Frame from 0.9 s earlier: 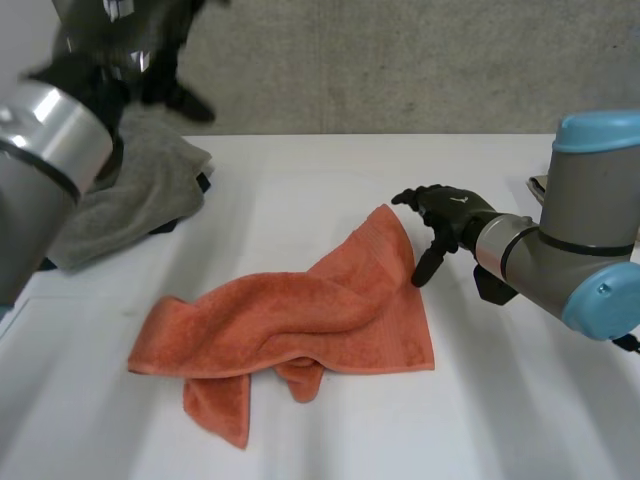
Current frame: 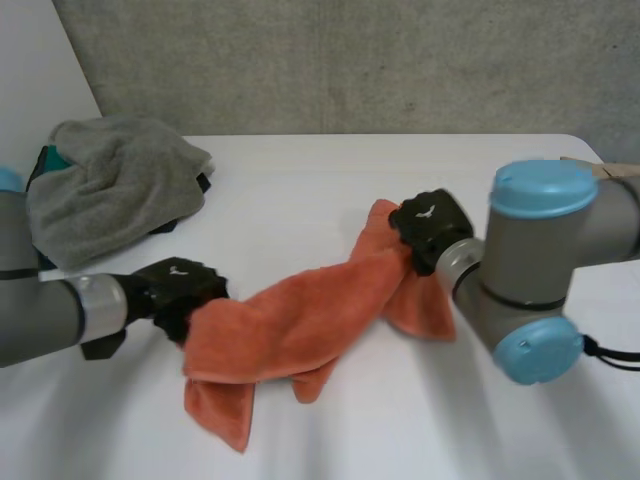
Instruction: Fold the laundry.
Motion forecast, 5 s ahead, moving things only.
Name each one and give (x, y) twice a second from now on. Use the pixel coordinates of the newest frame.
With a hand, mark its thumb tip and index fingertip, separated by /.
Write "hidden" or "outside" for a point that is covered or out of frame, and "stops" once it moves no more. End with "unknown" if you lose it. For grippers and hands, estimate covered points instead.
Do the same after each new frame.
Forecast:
orange towel: (312, 317) (358, 100) (360, 262) (358, 258) (354, 253) (363, 240) (372, 226) (345, 102) (356, 240) (354, 238) (361, 227)
left robot hand: (190, 338)/(224, 300) (226, 88)/(241, 42) (270, 256)/(292, 218) (237, 265)/(269, 191) (232, 343)/(268, 287) (196, 239)/(224, 196) (160, 134)/(180, 105) (134, 82)/(140, 50) (178, 254)/(196, 222) (180, 270)/(201, 222) (175, 291)/(195, 246)
right robot hand: (416, 266)/(394, 224) (506, 78)/(497, 38) (470, 232)/(449, 200) (491, 248)/(469, 180) (493, 270)/(462, 233) (540, 226)/(514, 190) (586, 182)/(566, 146) (582, 116)/(576, 84) (522, 284)/(506, 251) (518, 286)/(486, 245) (555, 280)/(548, 262)

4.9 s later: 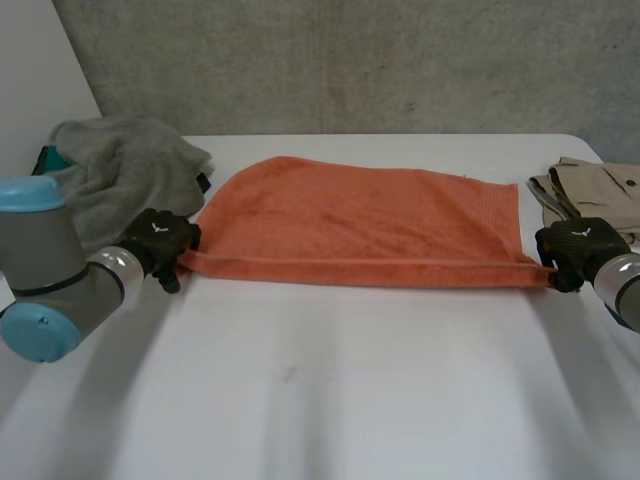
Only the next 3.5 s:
orange towel: (362, 226) (356, 230) (355, 233) (362, 241) (363, 206) (362, 160) (364, 193) (368, 314)
left robot hand: (174, 290)/(196, 245) (181, 294)/(192, 249) (171, 301)/(185, 260) (150, 288)/(173, 256) (146, 225)/(165, 195) (146, 150)/(159, 120) (132, 203)/(155, 171) (104, 396)/(152, 360)
right robot hand: (553, 281)/(546, 262) (562, 279)/(557, 262) (570, 276)/(565, 259) (586, 293)/(574, 274) (590, 245)/(578, 225) (590, 181)/(581, 160) (605, 217)/(590, 197) (634, 368)/(603, 350)

